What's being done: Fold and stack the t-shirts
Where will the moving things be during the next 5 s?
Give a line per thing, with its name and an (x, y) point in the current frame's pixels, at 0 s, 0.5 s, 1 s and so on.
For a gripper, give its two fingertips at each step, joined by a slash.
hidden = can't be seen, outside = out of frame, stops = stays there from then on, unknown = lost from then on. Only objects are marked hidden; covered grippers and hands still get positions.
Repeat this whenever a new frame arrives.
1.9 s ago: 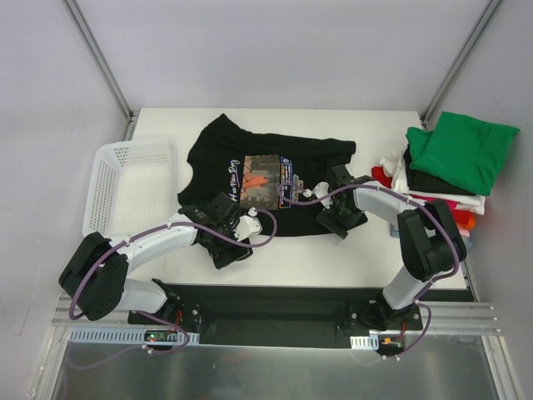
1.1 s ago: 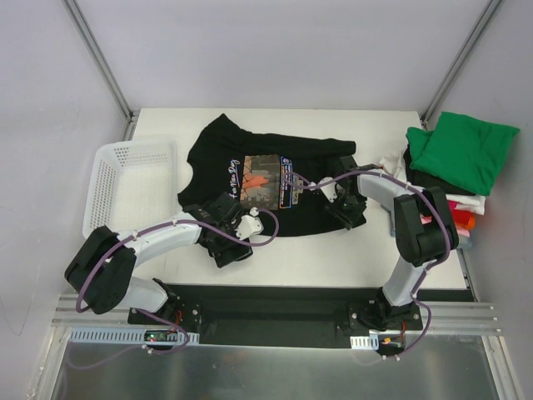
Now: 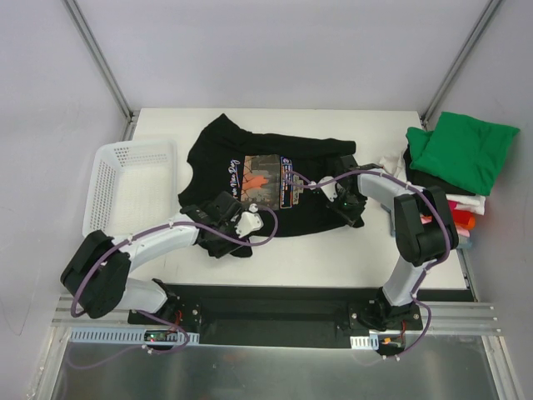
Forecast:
black printed t-shirt: (263, 184) (265, 186) (267, 190) (270, 195) (272, 197) (272, 194) (272, 190) (271, 186) stops
robot's left gripper: (220, 239)/(227, 252) (218, 246)/(219, 247) (217, 245)/(217, 246) (210, 254)/(210, 255) (207, 240)/(207, 241) (206, 227)/(206, 228) (211, 211)/(211, 211) (210, 197)/(210, 198) (215, 190)/(215, 191) (217, 185)/(217, 186) (219, 180)/(220, 181)
robot's right gripper: (350, 224)/(350, 224) (349, 230)/(349, 230) (350, 236)/(351, 236) (355, 248)/(355, 248) (358, 246)/(358, 246) (360, 238)/(360, 238) (360, 220)/(360, 220) (360, 212)/(360, 212) (357, 206)/(357, 206) stops

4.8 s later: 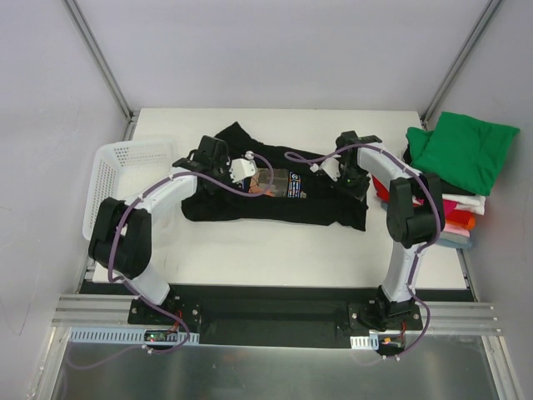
robot's left gripper: (219, 181)/(220, 182) (220, 176)/(220, 177) (219, 164)/(221, 168) (216, 154)/(225, 174) (221, 169)/(228, 189) (226, 175)/(232, 195) (230, 170)/(236, 188) (235, 182)/(235, 182) (239, 167)/(239, 168) (235, 147)/(239, 158) (220, 153)/(228, 170)

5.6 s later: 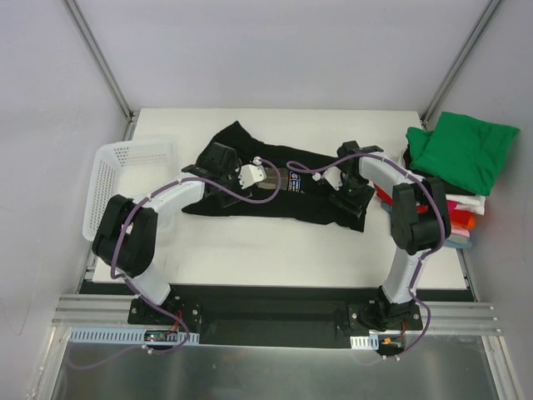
robot's left gripper: (229, 180)/(235, 199) (228, 172)/(235, 190) (231, 179)/(233, 182) (233, 167)/(233, 168) (236, 159)/(236, 159) (235, 143)/(242, 159) (226, 110)/(241, 134) (221, 135)/(235, 157) (217, 146)/(231, 169) (215, 151)/(229, 174) (220, 157)/(234, 182)
robot's right gripper: (356, 218)/(364, 207) (354, 219)/(368, 199) (354, 221)/(368, 200) (354, 221)/(368, 200) (354, 221)/(368, 200) (354, 221)/(368, 201) (354, 182)/(373, 162) (340, 184)/(359, 168) (334, 194)/(352, 180) (334, 200)/(353, 185) (334, 201)/(353, 186)

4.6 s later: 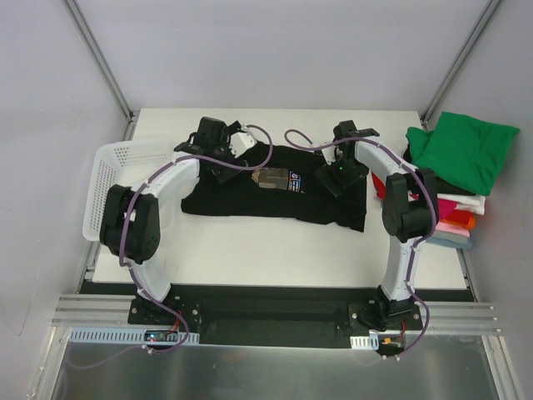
black printed t-shirt: (271, 180) (271, 180) (271, 180) (271, 183) (268, 195) (267, 198) (267, 198) (267, 198) (269, 200) (268, 205) (268, 212)
robot's left gripper: (216, 150)/(230, 173) (221, 163)/(234, 186) (224, 170)/(236, 192) (223, 172)/(235, 194) (216, 186)/(228, 209) (215, 189)/(227, 211) (215, 189)/(227, 211) (215, 189)/(227, 211) (214, 190)/(226, 213) (213, 198)/(225, 222) (213, 203)/(224, 227)
robot's right gripper: (334, 200)/(353, 186) (334, 201)/(353, 187) (335, 206)/(352, 192) (338, 219)/(354, 204) (344, 230)/(359, 214) (353, 235)/(368, 217) (356, 240)/(371, 221) (356, 240)/(370, 219) (363, 241)/(376, 219) (364, 244)/(376, 220) (365, 256)/(377, 231)

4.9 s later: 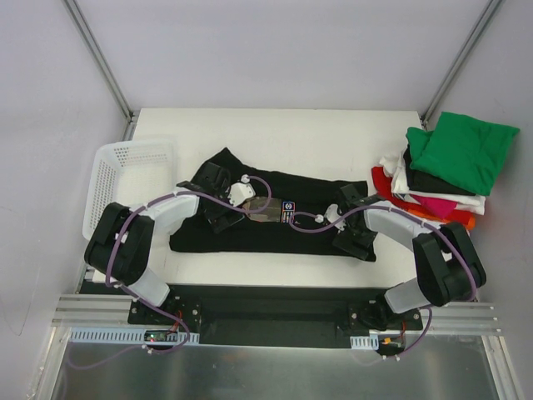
robot's left gripper: (213, 203)/(225, 227) (209, 185)/(223, 209) (222, 157)/(235, 181) (226, 146)/(238, 170) (228, 152)/(239, 175) (227, 161)/(238, 182) (232, 172)/(236, 180) (234, 175)/(234, 175) stops
robot's right gripper: (365, 255)/(377, 230) (361, 238)/(374, 213) (351, 209)/(367, 186) (348, 199)/(364, 177) (349, 199)/(365, 178) (350, 201)/(366, 179) (352, 204)/(367, 183) (356, 202)/(373, 181) (351, 185)/(372, 171) (348, 193)/(369, 182) (353, 194)/(372, 187)

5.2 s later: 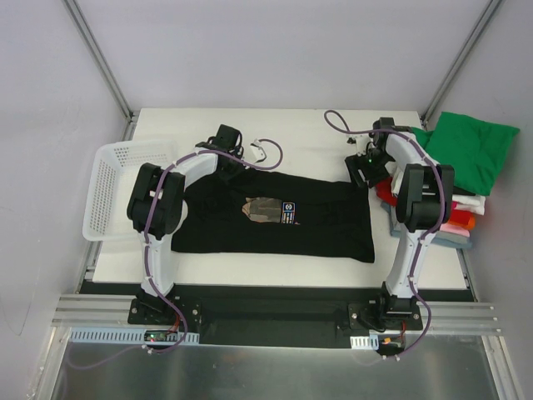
black printed t-shirt: (269, 212) (269, 212) (269, 212) (270, 212) (270, 217) (270, 221) (271, 224) (271, 225) stops
robot's left gripper: (233, 178)/(234, 178) (233, 178)/(234, 178) (233, 179)/(233, 179) (229, 160)/(229, 161) (221, 173)/(221, 174) (214, 182)/(214, 183) (209, 189)/(209, 189) (204, 194)/(204, 195) (203, 200)/(204, 201) (207, 218)/(207, 219) (205, 228)/(205, 228)
robot's right gripper: (353, 192)/(369, 187) (354, 191)/(364, 188) (358, 191)/(358, 191) (362, 184)/(362, 184) (365, 198)/(365, 198) (361, 213)/(361, 213) (362, 223)/(362, 223) (365, 227)/(365, 227) stops

